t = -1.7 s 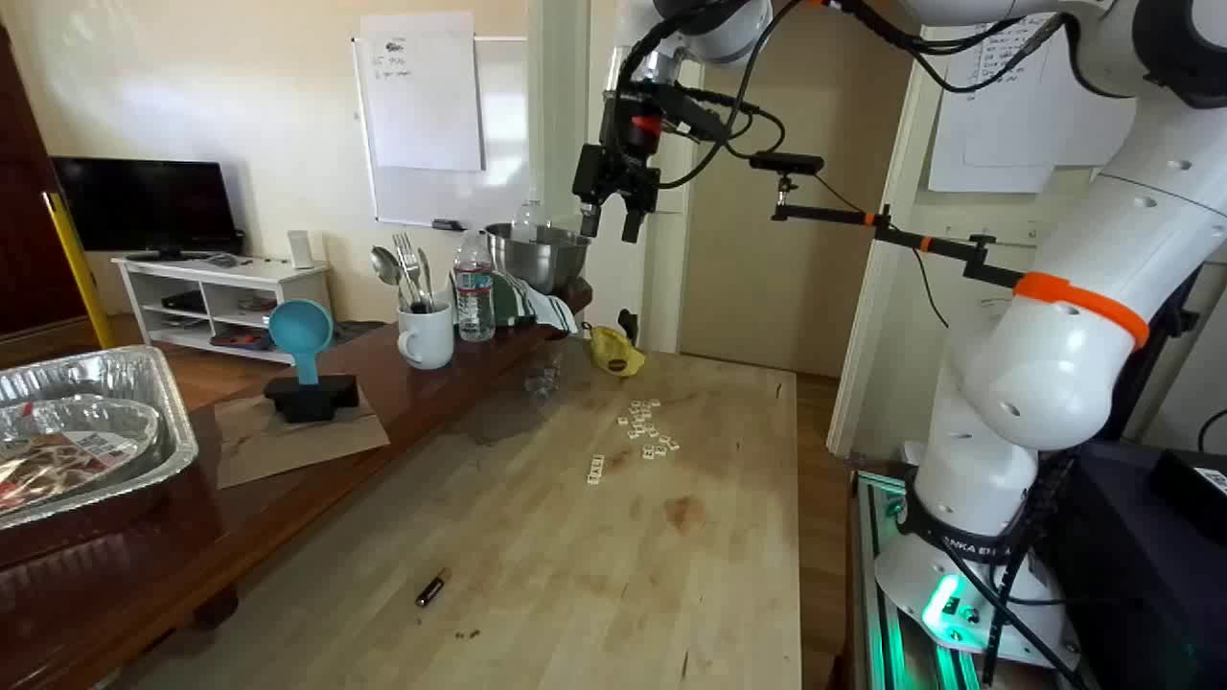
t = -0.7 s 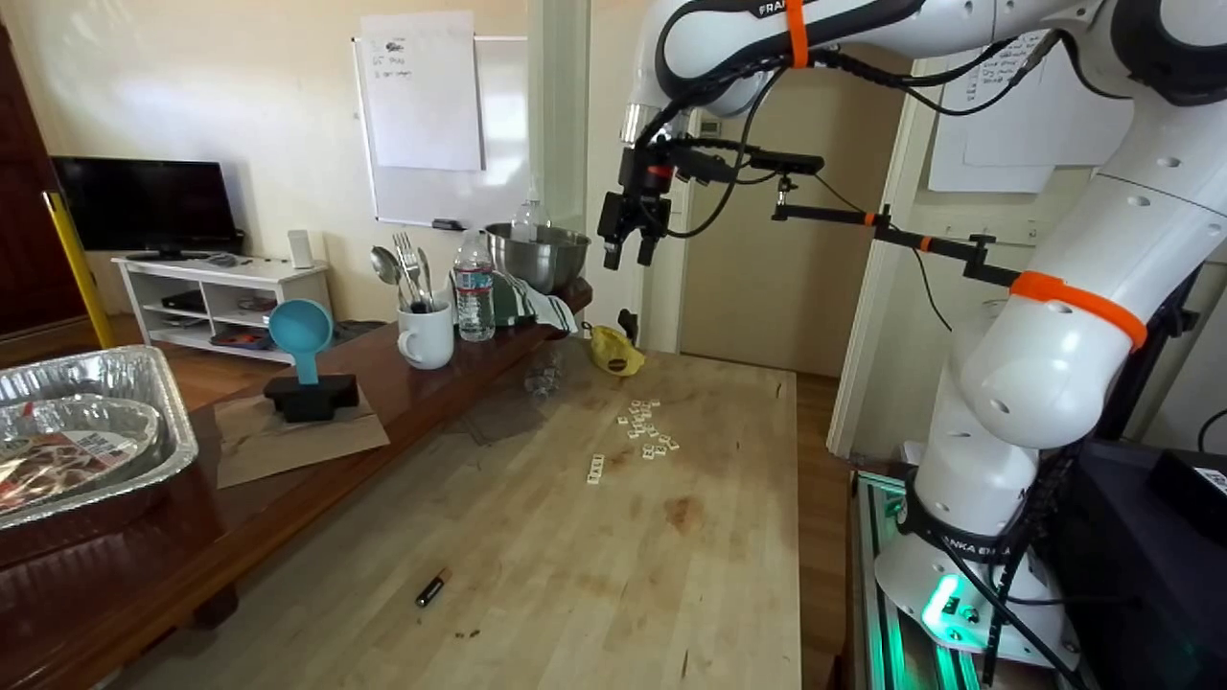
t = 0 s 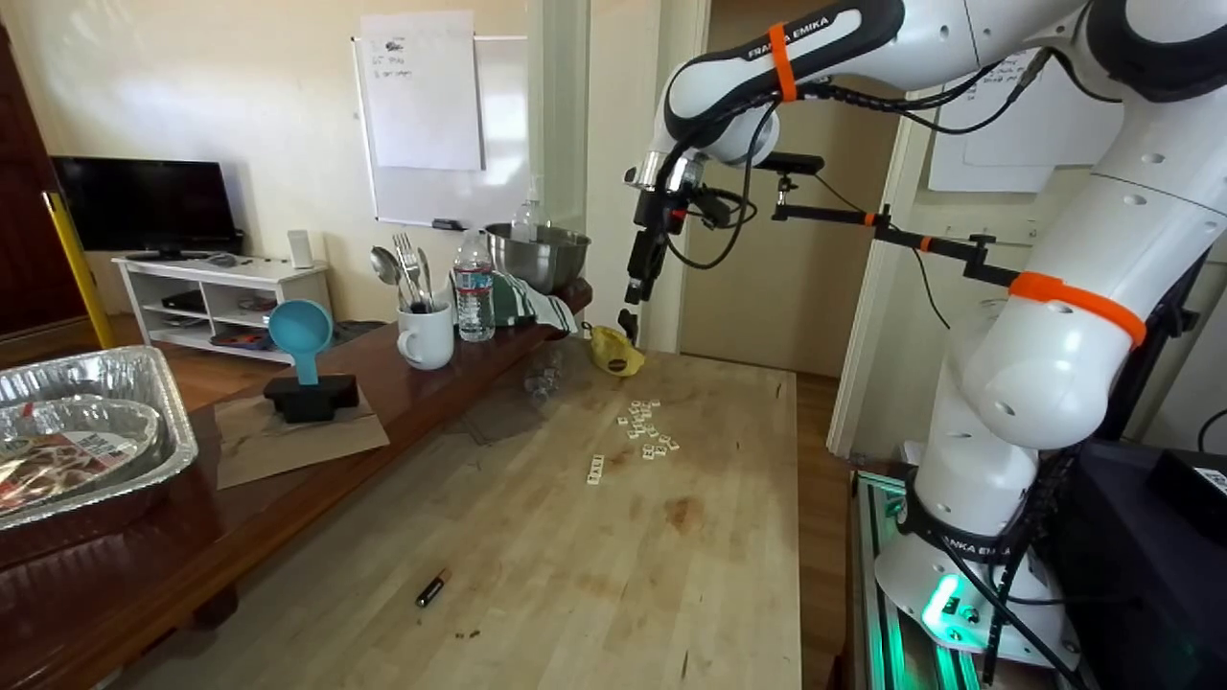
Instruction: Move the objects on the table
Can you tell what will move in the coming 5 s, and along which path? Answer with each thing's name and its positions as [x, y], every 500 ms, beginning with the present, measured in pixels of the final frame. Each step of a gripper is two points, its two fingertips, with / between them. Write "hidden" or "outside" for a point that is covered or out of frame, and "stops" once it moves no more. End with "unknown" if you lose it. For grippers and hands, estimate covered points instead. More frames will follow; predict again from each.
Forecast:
gripper: [643, 301]/[634, 305] [642, 299]/[633, 305] [634, 340]/[629, 354] [637, 387]/[636, 390] [642, 405]/[641, 405] [638, 414]/[638, 414] [632, 417]/[632, 417] [632, 421]/[632, 421] [627, 420]/[626, 421] [620, 422]/[619, 423] [617, 417]/[617, 418]

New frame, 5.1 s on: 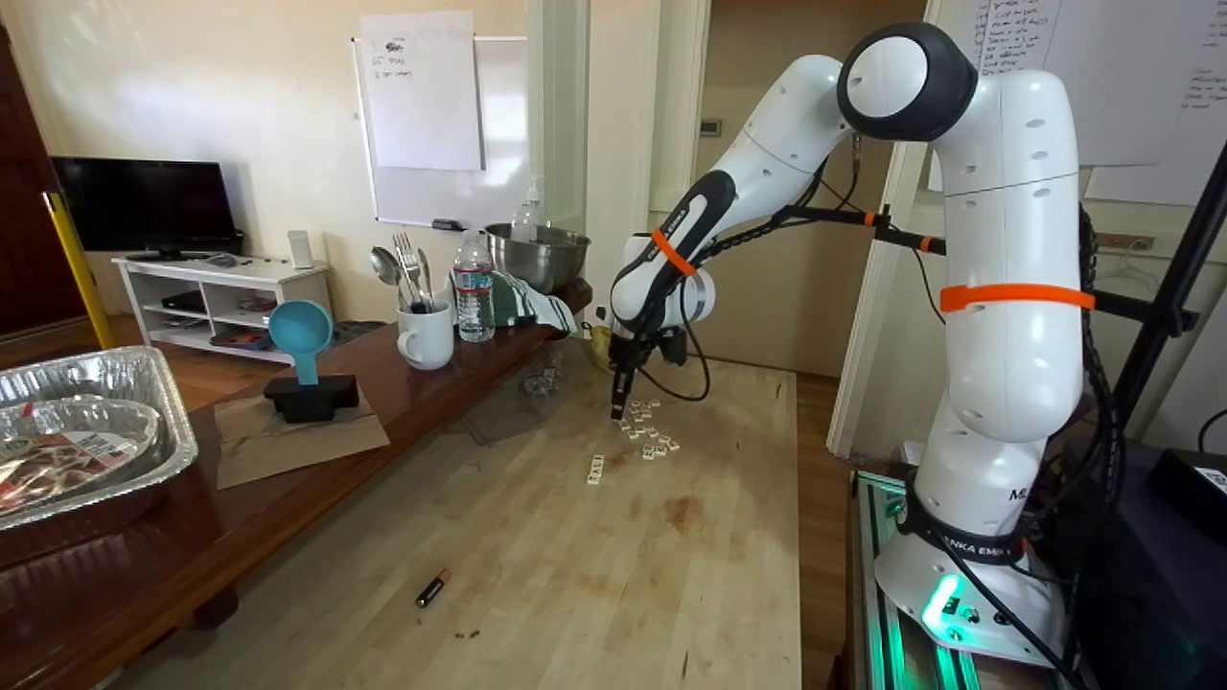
small white letter tile: [623, 422] [623, 422] [625, 423] [621, 427] [614, 436] [611, 442] [608, 448] stops
gripper: [617, 417]/[617, 418] [621, 422]/[621, 422] [625, 424]/[625, 424] [621, 426]/[621, 427] [614, 432]/[614, 432] [614, 440]/[614, 440] [609, 445]/[609, 445] [606, 448]/[605, 448] stops

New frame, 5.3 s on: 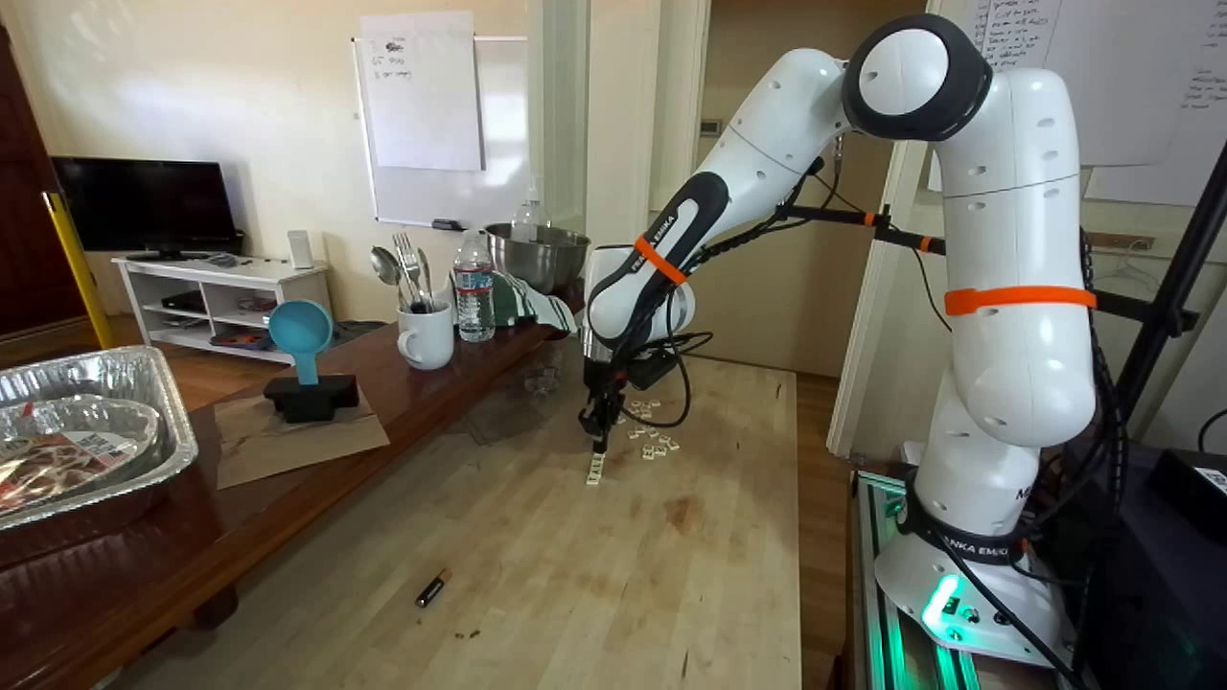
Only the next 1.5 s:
gripper: [600, 450]/[600, 451] [597, 443]/[597, 443] [599, 430]/[592, 438] [607, 418]/[598, 439]

